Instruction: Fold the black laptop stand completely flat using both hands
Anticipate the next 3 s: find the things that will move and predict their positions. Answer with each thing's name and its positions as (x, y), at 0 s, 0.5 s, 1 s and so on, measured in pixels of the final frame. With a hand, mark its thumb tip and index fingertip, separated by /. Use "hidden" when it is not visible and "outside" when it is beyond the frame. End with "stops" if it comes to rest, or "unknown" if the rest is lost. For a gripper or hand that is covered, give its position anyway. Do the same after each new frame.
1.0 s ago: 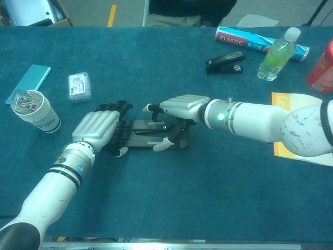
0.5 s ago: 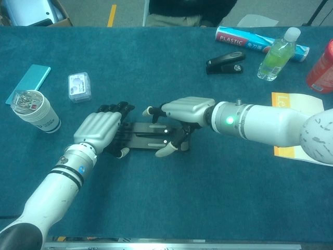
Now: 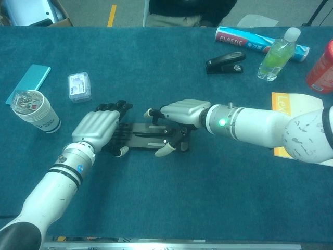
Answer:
left robot hand: (127, 148)/(132, 106) (129, 150)/(135, 107) (122, 139)/(131, 94) (104, 112)/(113, 63) (62, 83)/(64, 27) (16, 87)/(11, 26) outside
right robot hand: (156, 154)/(145, 116) (159, 165)/(146, 124) (173, 129)/(161, 87) (228, 107)/(207, 53) (274, 97)/(259, 37) (309, 105)/(302, 42) (325, 110)/(322, 45)

